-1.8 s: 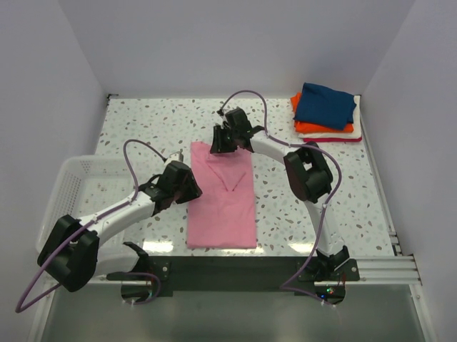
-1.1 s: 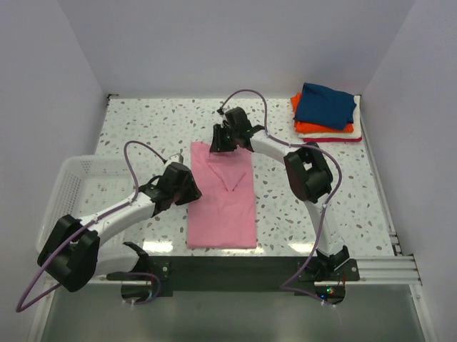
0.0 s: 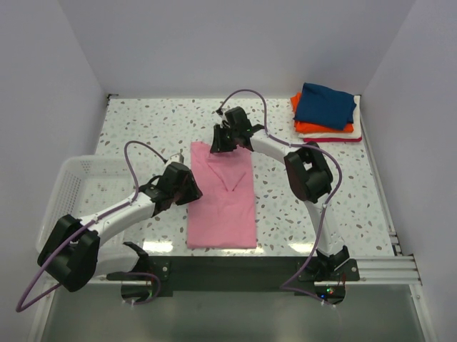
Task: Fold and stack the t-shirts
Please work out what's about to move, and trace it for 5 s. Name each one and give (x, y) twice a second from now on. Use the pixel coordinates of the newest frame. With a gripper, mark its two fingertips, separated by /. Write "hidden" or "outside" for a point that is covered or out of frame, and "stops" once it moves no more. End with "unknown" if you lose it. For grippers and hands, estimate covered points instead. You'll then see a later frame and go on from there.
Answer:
robot's left gripper: (192, 196)/(201, 193) (193, 196)/(202, 193) (192, 196)/(201, 193) (191, 197)/(200, 194) (192, 194)/(202, 191) (210, 154)/(218, 152) (210, 155)/(217, 153) (209, 144)/(217, 141) (182, 166)/(194, 161) (180, 221)/(191, 216) (178, 243)/(189, 238)
robot's right gripper: (212, 151)/(215, 151) (213, 153)/(215, 153) (220, 159)/(220, 159) (221, 146)/(221, 146) (221, 148)/(229, 149) (236, 142)/(242, 143) (242, 174)/(245, 174) (245, 169)/(251, 170) (257, 192)/(267, 194) (255, 229)/(265, 232) (252, 240)/(260, 243)

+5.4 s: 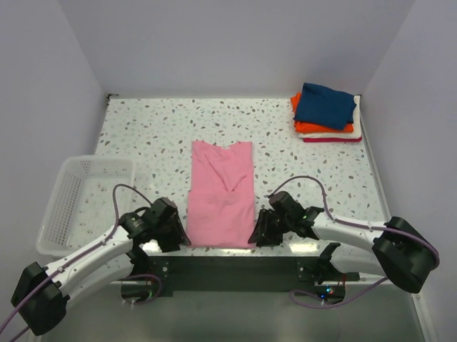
pink t-shirt: (222, 196) (222, 196) (222, 196) (223, 196) (224, 190) (225, 180) (226, 173) (226, 165) stops
robot's left gripper: (180, 248)/(190, 243) (184, 245)/(193, 240) (192, 243)/(192, 243) (193, 242)/(193, 242) (199, 220)/(199, 220) (202, 189)/(202, 189) (203, 164)/(203, 164) (196, 142)/(204, 136) (194, 132)/(202, 127) (197, 143)/(204, 140) (200, 142)/(202, 141)
robot's right gripper: (249, 242)/(256, 245) (251, 244)/(253, 245) (252, 244)/(252, 244) (252, 246)/(252, 246) (252, 226)/(252, 226) (254, 193)/(254, 193) (255, 164)/(255, 164) (247, 134)/(256, 139) (253, 137)/(264, 142) (252, 137)/(262, 140) (248, 136)/(254, 138)

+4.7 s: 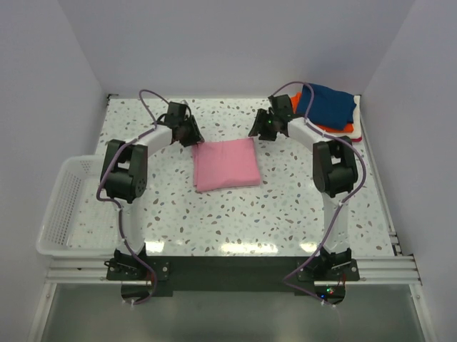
pink t-shirt: (226, 165) (226, 165) (226, 161) (221, 158) (221, 158) (221, 158) (220, 160) (219, 163) (218, 164) (219, 163) (233, 157)
robot's left gripper: (198, 142)/(204, 140) (202, 141)/(202, 141) (196, 136)/(196, 136) (188, 141)/(189, 141) (184, 133)/(191, 131) (235, 167)/(235, 167) (237, 168)/(237, 168) (230, 177)/(230, 177) (229, 177)/(229, 177) (227, 171)/(227, 171) (210, 138)/(210, 138)
robot's right gripper: (250, 135)/(258, 138) (250, 139)/(251, 139) (250, 132)/(250, 132) (241, 129)/(249, 132) (257, 126)/(270, 130) (268, 136)/(277, 142) (252, 138)/(267, 142) (237, 151)/(252, 153) (235, 161)/(248, 163) (239, 162)/(239, 162) (255, 153)/(256, 153)

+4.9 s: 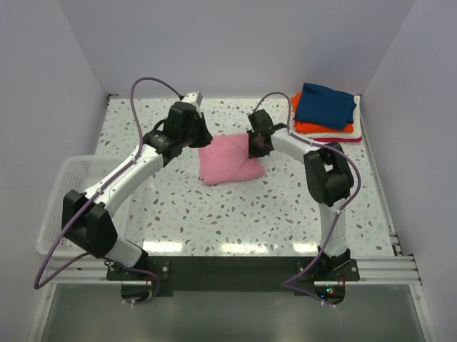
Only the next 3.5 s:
pink t-shirt: (229, 159) (257, 135) (282, 110) (299, 98) (311, 92) (321, 98) (323, 101) (323, 101)
robot's left gripper: (212, 138)/(212, 138) (204, 148)/(204, 148) (200, 161)/(201, 161) (197, 166)/(198, 166) (197, 167)/(198, 167) (197, 167)/(199, 168) (194, 163)/(199, 164) (185, 171)/(190, 171)
robot's right gripper: (252, 156)/(252, 156) (276, 127)/(276, 127) (293, 96)/(293, 96) (306, 80)/(306, 80) (324, 75)/(324, 75) (337, 88)/(355, 90) (288, 109)/(312, 113) (279, 162)/(302, 163)

